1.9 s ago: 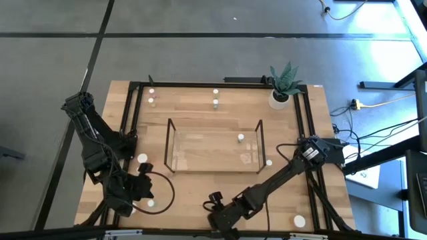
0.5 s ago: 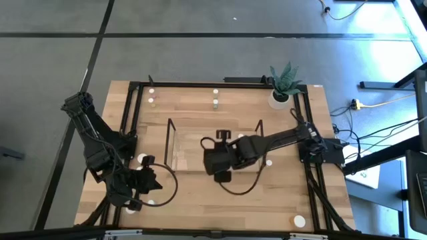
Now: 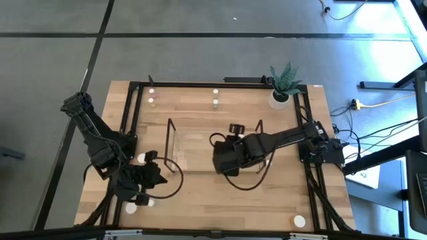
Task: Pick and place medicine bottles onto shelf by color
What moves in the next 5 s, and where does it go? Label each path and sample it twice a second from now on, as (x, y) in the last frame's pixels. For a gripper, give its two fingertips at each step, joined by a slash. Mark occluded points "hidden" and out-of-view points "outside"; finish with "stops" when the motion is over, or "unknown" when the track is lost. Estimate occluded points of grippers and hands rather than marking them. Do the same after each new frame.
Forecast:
robot's left gripper: (167, 183)/(167, 183) (169, 180)/(169, 180) (173, 175)/(173, 175) (173, 175)/(173, 175) (173, 175)/(173, 175) (173, 175)/(173, 175) (177, 168)/(177, 168) (179, 161)/(179, 161) stops
robot's right gripper: (226, 149)/(227, 143) (231, 146)/(233, 140) (219, 138)/(222, 133) (217, 141)/(219, 136) (216, 141)/(218, 136) (218, 138)/(221, 133) stops

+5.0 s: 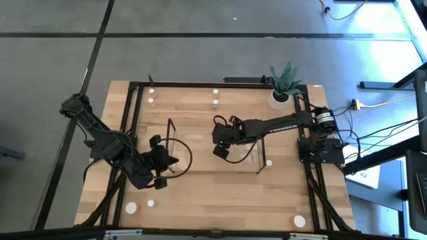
robot's left gripper: (179, 161)/(179, 161) (179, 161)/(179, 161) (179, 161)/(179, 161) (179, 161)/(179, 161) (179, 161)/(179, 161) (179, 161)/(179, 161) (179, 161)/(179, 161) (175, 169)/(175, 169) (144, 194)/(144, 194) (131, 203)/(131, 203) (131, 208)/(131, 208)
robot's right gripper: (219, 139)/(222, 134) (219, 139)/(223, 133) (219, 140)/(222, 134) (219, 140)/(222, 134) (220, 135)/(223, 129) (223, 137)/(226, 130) (223, 168)/(222, 159) (225, 177)/(224, 167) stops

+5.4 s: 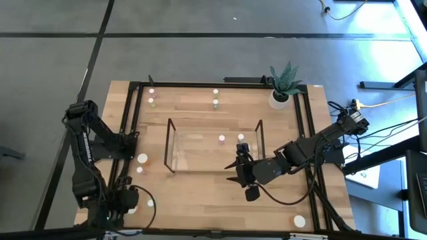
robot's left gripper: (134, 208)/(134, 208) (134, 207)/(134, 209) (134, 201)/(133, 214) (133, 197)/(131, 215) (134, 195)/(133, 215) (135, 196)/(133, 215) (134, 196)/(132, 215) (135, 197)/(133, 213) stops

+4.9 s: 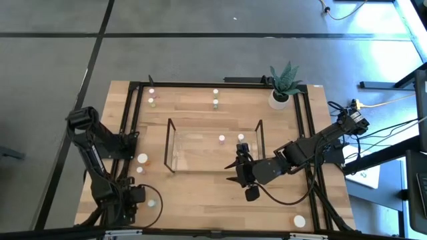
large orange bottle with white cap: hidden hidden (143, 195) (157, 174) (171, 147) (182, 127) hidden hidden hidden hidden hidden
robot's left gripper: (137, 199)/(137, 209) (135, 201)/(135, 210) (142, 195)/(142, 203) (160, 172)/(159, 181) (172, 139)/(172, 149) (189, 121)/(190, 131) (201, 129)/(201, 138) (205, 135)/(205, 144) stops
robot's right gripper: (227, 179)/(225, 169) (226, 173)/(225, 163) (226, 167)/(226, 157) (226, 167)/(226, 157) (226, 167)/(226, 157) (225, 166)/(225, 156) (224, 159)/(225, 150) (224, 146)/(227, 138) (224, 148)/(226, 139) stops

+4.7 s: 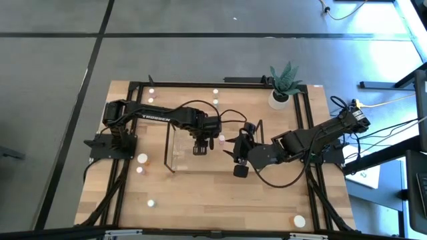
robot's left gripper: (206, 135)/(205, 143) (206, 135)/(206, 143) (206, 136)/(206, 144) (207, 137)/(206, 145) (207, 136)/(206, 146) (205, 130)/(204, 143) (197, 124)/(197, 138) (172, 138)/(171, 153) (157, 155)/(159, 171) (151, 163)/(153, 179) (150, 152)/(155, 166)
robot's right gripper: (224, 150)/(226, 141) (224, 150)/(226, 141) (224, 150)/(226, 141) (224, 150)/(226, 141) (224, 150)/(226, 141) (224, 150)/(226, 141) (223, 150)/(225, 141) (223, 151)/(225, 141) (223, 151)/(225, 142) (234, 165)/(233, 156) (245, 165)/(245, 156)

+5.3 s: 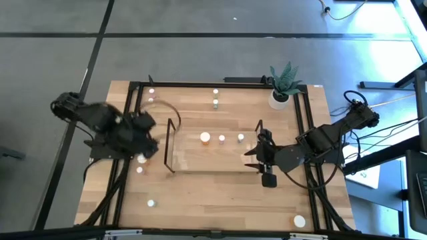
robot's left gripper: (151, 130)/(159, 142) (142, 100)/(154, 106) (138, 99)/(151, 104) (143, 97)/(155, 99) (140, 98)/(152, 99) (141, 100)/(153, 101) (143, 102)/(155, 102) (147, 99)/(159, 100) stops

